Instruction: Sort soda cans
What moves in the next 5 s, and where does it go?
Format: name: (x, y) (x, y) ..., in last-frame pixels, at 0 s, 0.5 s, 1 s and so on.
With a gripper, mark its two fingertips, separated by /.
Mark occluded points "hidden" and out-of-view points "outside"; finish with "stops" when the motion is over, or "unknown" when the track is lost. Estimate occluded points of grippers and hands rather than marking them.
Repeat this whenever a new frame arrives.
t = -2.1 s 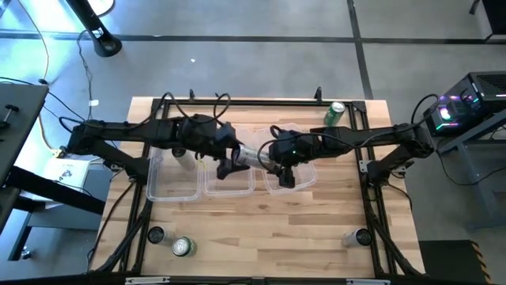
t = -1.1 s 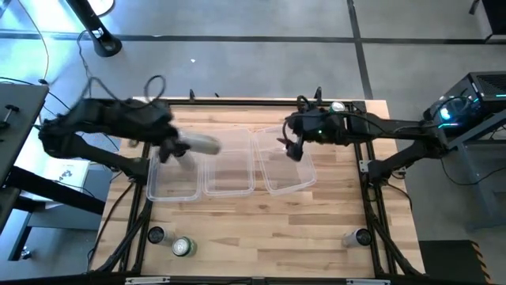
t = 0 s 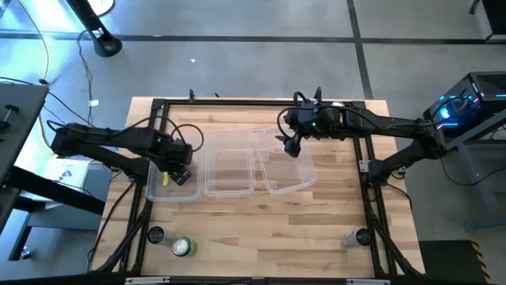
tall white can: (161, 236) (161, 236) (161, 236) (161, 236) (161, 236) (161, 236) (162, 231) (162, 222) (173, 198) (187, 169) (192, 154)
robot's left gripper: (171, 167)/(180, 175) (174, 165)/(185, 175) (171, 160)/(183, 173) (169, 174)/(175, 189) (154, 219)/(149, 242) (158, 223)/(155, 247) (160, 227)/(159, 249) (155, 224)/(156, 239) (169, 186)/(173, 198) (183, 166)/(190, 176) (180, 148)/(189, 157)
robot's right gripper: (276, 136)/(283, 119) (276, 136)/(284, 119) (276, 137)/(284, 119) (276, 137)/(284, 119) (276, 132)/(286, 116) (277, 128)/(288, 112) (277, 128)/(288, 112) (279, 129)/(289, 113) stops

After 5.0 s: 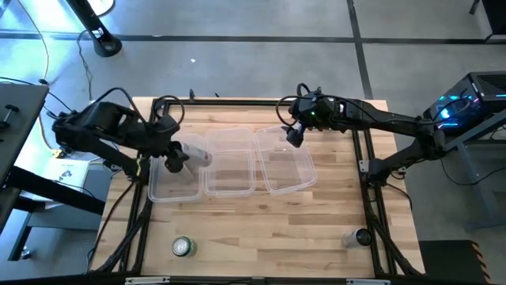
tall white can: (192, 154) (195, 152) (207, 145) (217, 141) (223, 144) (226, 148) stops
robot's left gripper: (180, 148)/(189, 157) (181, 146)/(190, 155) (198, 140)/(206, 150) (209, 135)/(216, 144) (217, 134)/(222, 144) (219, 141)/(224, 150) (221, 139)/(227, 152) (220, 138)/(228, 153) (229, 115)/(236, 131) (234, 140)/(239, 154) (227, 142)/(234, 153)
robot's right gripper: (282, 127)/(291, 111) (283, 128)/(292, 111) (283, 132)/(291, 115) (289, 136)/(297, 120) (289, 142)/(298, 126) (289, 141)/(298, 126) (289, 141)/(298, 125) (289, 141)/(298, 125) (295, 128)/(307, 114) (327, 98)/(344, 94) (331, 99)/(347, 96)

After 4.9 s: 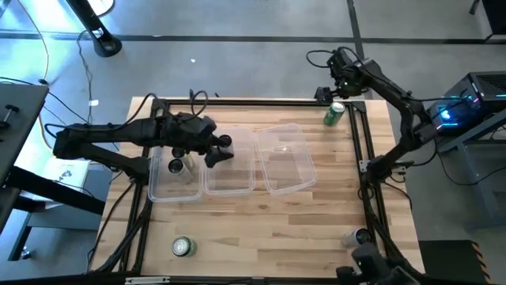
green soda can: (334, 114) (334, 114) (334, 114) (311, 115) (290, 122) (281, 150) (281, 153) (285, 154) stops
robot's left gripper: (227, 144)/(233, 155) (229, 141)/(236, 151) (229, 142)/(237, 151) (227, 133)/(231, 144) (219, 126)/(223, 139) (218, 134)/(221, 148) stops
robot's right gripper: (329, 99)/(345, 96) (332, 102)/(348, 99) (327, 117)/(342, 114) (324, 104)/(336, 100) (285, 133)/(294, 126) (279, 155)/(290, 149) (278, 158)/(289, 150) (279, 156)/(291, 144) (279, 143)/(289, 126) (325, 204)/(341, 190) (352, 235)/(371, 223)

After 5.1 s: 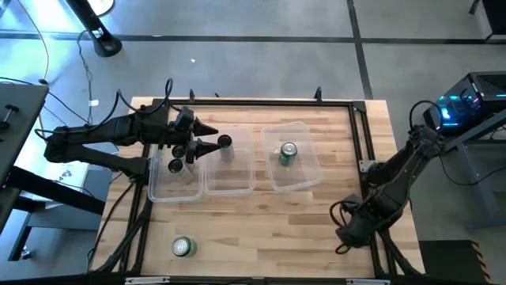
tall white can: (357, 238) (357, 238) (315, 191) (269, 155) (246, 157) (246, 162) (248, 165) (251, 169) (253, 173) (254, 176) (255, 177)
robot's left gripper: (218, 133)/(221, 147) (218, 133)/(221, 146) (218, 125)/(221, 139) (218, 125)/(222, 138) (218, 133)/(222, 145) (231, 150)/(237, 164) (234, 167)/(235, 168) (238, 168)/(238, 168) (243, 170)/(243, 170) (236, 164)/(236, 164) (210, 179)/(210, 179)
robot's right gripper: (351, 238)/(370, 227) (350, 247)/(367, 236) (330, 211)/(338, 201) (266, 155)/(271, 144) (247, 163)/(251, 152) (249, 164)/(252, 153) (248, 168)/(250, 157) (252, 170)/(254, 159) (250, 175)/(252, 160) (249, 167)/(251, 153) (247, 154)/(251, 139)

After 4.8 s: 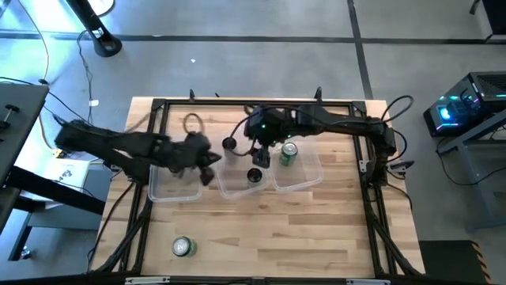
green soda can: (184, 247) (184, 247) (184, 247) (184, 247) (184, 247) (184, 247) (184, 247) (185, 246) (213, 230) (258, 160) (276, 155)
robot's left gripper: (221, 158)/(221, 158) (197, 210)/(196, 216) (184, 248)/(182, 264) (181, 250)/(185, 268) (177, 238)/(182, 258) (178, 234)/(180, 255) (180, 236)/(184, 256) (181, 235)/(186, 255) (205, 218)/(209, 236) (249, 149)/(252, 167) (274, 139)/(272, 155)
robot's right gripper: (247, 153)/(250, 138) (250, 170)/(254, 155) (270, 202)/(274, 185) (282, 226)/(286, 207) (279, 218)/(286, 201) (276, 212)/(284, 196) (274, 207)/(282, 191) (275, 207)/(283, 191) (287, 206)/(296, 189) (293, 166)/(304, 153) (317, 131)/(317, 130)

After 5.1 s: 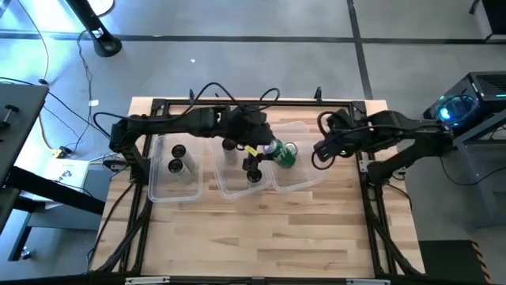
tall white can: (255, 177) (255, 177) (246, 180) (239, 181) stops
green soda can: (288, 154) (288, 154) (282, 150) (277, 148) (277, 149) (276, 149) (276, 149) hidden hidden hidden (277, 149)
green soda can: (280, 154) (282, 158) (272, 157) (268, 157) (269, 162) (270, 167) (275, 173) (277, 173) stops
clear plastic bin: (239, 162) (239, 162) (233, 163) (228, 164) stops
clear plastic bin: (292, 157) (292, 157) (283, 156) (277, 155) stops
robot's left gripper: (275, 140)/(273, 156) (280, 147)/(279, 162) (266, 144)/(265, 158) (258, 146)/(256, 160) (264, 157)/(262, 171) (266, 155)/(264, 172) (265, 156)/(264, 174) (279, 160)/(273, 176) (283, 165)/(277, 178) (276, 162)/(273, 175) (276, 151)/(273, 165)
robot's right gripper: (324, 136)/(324, 136) (328, 160)/(328, 160) (308, 167)/(308, 167) (296, 172)/(296, 172) (296, 172)/(296, 172) (297, 172)/(297, 172) (297, 172)/(297, 172) (307, 162)/(307, 162) (309, 159)/(309, 159) (303, 157)/(303, 157) (291, 150)/(291, 150)

